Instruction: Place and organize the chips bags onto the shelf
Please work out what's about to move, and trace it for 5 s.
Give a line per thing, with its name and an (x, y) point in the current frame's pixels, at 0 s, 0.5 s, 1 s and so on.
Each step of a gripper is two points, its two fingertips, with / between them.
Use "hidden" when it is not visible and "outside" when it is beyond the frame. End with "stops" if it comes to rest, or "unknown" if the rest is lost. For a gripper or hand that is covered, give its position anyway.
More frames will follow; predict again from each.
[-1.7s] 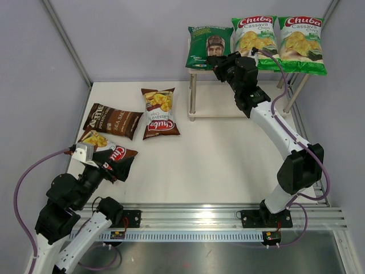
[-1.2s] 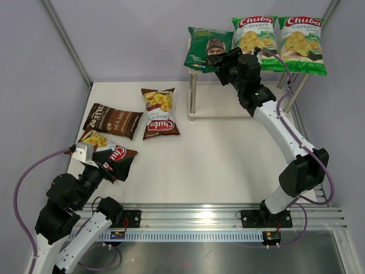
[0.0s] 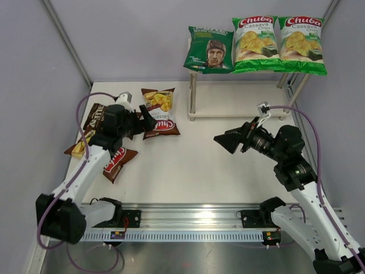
brown Chuba cassava chips bag: (160, 113) (160, 113) (160, 114) (163, 114) (163, 115) (158, 114) (154, 117) (155, 121) (155, 126) (156, 128) (164, 128)
robot's left gripper: (138, 125)/(156, 121) (137, 99)/(149, 94) (146, 108)/(156, 102) (159, 106)/(163, 103) (159, 105)/(160, 104) (148, 105)/(148, 104) (141, 111)/(140, 109) (144, 119)/(143, 117) (143, 122)/(142, 121) (145, 129)/(142, 126) (146, 138)/(143, 131)
robot's right gripper: (215, 137)/(225, 132) (213, 159)/(216, 147) (214, 166)/(213, 152) (214, 167)/(213, 152) (212, 161)/(214, 149) (205, 150)/(209, 149) (174, 156)/(183, 152) (159, 151)/(169, 143) (158, 150)/(168, 141) (162, 144)/(170, 138) (167, 140)/(171, 137)

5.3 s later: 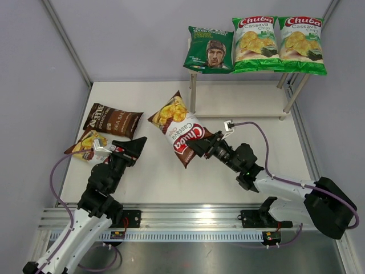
brown Chuba cassava chips bag: (180, 129) (226, 114) (258, 92) (262, 94) (265, 97) (268, 95) (270, 95) (270, 98) (270, 100) (270, 97) (269, 93)
robot's left gripper: (139, 145)/(145, 137) (133, 144)/(147, 138) (134, 147)/(151, 153) (129, 152)/(146, 160) (128, 151)/(145, 160) (128, 151)/(145, 160) (127, 151)/(145, 160) (126, 150)/(144, 158) (124, 150)/(144, 153) stops
robot's right gripper: (187, 141)/(190, 139) (227, 124)/(230, 125) (258, 98)/(259, 102) (265, 100)/(266, 104) (266, 106)/(266, 112) (269, 105)/(268, 112) (275, 103)/(273, 111) (276, 101)/(274, 114) (275, 108)/(273, 121) (277, 102)/(274, 112) (275, 96)/(272, 111)

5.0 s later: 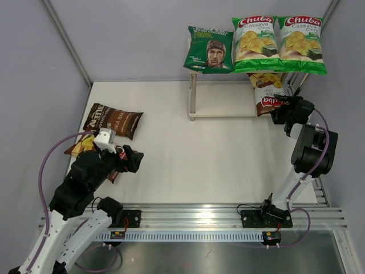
brown Chuba cassava chips bag: (102, 153) (102, 153) (102, 153) (102, 153) (102, 152) (102, 150) (106, 152) (122, 132) (144, 122) (148, 119) (154, 122)
robot's left gripper: (122, 149)/(142, 153) (121, 150)/(142, 148) (94, 155)/(108, 139) (89, 171)/(93, 153) (96, 170)/(99, 153) (98, 155)/(98, 150) (102, 158)/(103, 153) (118, 136)/(118, 131) (139, 126)/(140, 123) (147, 126)/(147, 123) (149, 132)/(148, 127)
robot's right gripper: (275, 96)/(272, 112) (278, 105)/(278, 121) (261, 116)/(266, 129) (249, 116)/(255, 126) (248, 116)/(253, 125) (243, 117)/(250, 127) (209, 128)/(215, 136) (176, 146)/(182, 153) (165, 138)/(168, 141) (161, 141)/(165, 142) (167, 146)/(168, 144)

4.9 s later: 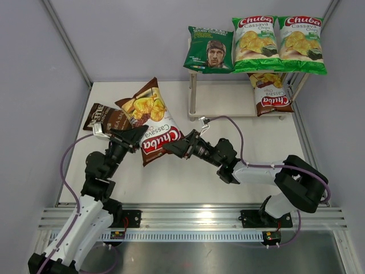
brown Chuba cassava chips bag: (151, 122) (164, 125) (160, 130) (156, 132) (155, 132) (158, 134) (182, 131) (214, 123) (236, 104) (239, 94) (236, 96)
robot's left gripper: (147, 128)/(146, 125) (156, 135)/(160, 135) (159, 138)/(160, 141) (153, 136)/(153, 137) (149, 136)/(149, 136) (156, 138)/(155, 138) (156, 145)/(155, 145) (134, 149)/(144, 145) (135, 149)/(153, 152) (132, 153)/(149, 161) (132, 154)/(148, 164)
robot's right gripper: (163, 144)/(165, 143) (180, 150)/(180, 146) (182, 156)/(182, 151) (184, 155)/(184, 147) (176, 151)/(179, 146) (171, 150)/(175, 145) (184, 146)/(186, 145) (219, 136)/(220, 136) (240, 115)/(241, 118) (238, 98)/(239, 101) (236, 105)/(237, 112)

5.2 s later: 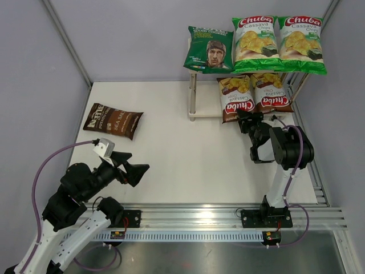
brown Kettle sea salt chips bag: (113, 121) (113, 121) (113, 121) (113, 121) (113, 121) (113, 121) (113, 121) (113, 120) (113, 118) (129, 124) (146, 129)
robot's left gripper: (132, 154)/(149, 165) (132, 154)/(149, 165) (132, 155)/(148, 165) (131, 154)/(148, 163) (121, 148)/(142, 143) (106, 137)/(117, 120) (104, 136)/(109, 119) (109, 133)/(111, 117) (111, 122)/(111, 122) (126, 127)/(126, 127) (139, 126)/(139, 126)
robot's right gripper: (238, 109)/(238, 116) (241, 106)/(241, 109) (242, 103)/(241, 109) (244, 104)/(242, 117) (250, 106)/(255, 121) (237, 117)/(245, 126) (228, 123)/(234, 131) (227, 128)/(232, 134) (227, 128)/(232, 134) (203, 139)/(209, 143) (176, 151)/(182, 155)

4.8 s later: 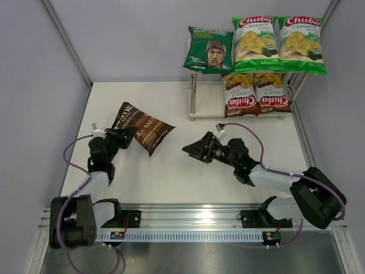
brown Kettle sea salt chips bag: (141, 128) (156, 132) (162, 131) (178, 136) (181, 140) (174, 140) (169, 140) (167, 140) (170, 139) (187, 138) (220, 132)
robot's left gripper: (135, 127)/(135, 127) (150, 132)/(150, 132) (159, 137)/(159, 136) (152, 141)/(158, 139) (158, 140)/(162, 141) (161, 135)/(159, 139) (160, 135)/(157, 140) (153, 134)/(152, 136) (163, 132)/(163, 134) (163, 130)/(164, 133) (145, 129)/(157, 125)
robot's right gripper: (183, 148)/(190, 153) (171, 145)/(176, 148) (173, 145)/(176, 146) (184, 149)/(185, 149) (189, 153)/(190, 152) (187, 156)/(186, 155) (184, 159)/(183, 157) (192, 156)/(191, 147) (187, 150)/(186, 149) (198, 150)/(198, 150) (223, 140)/(225, 141)

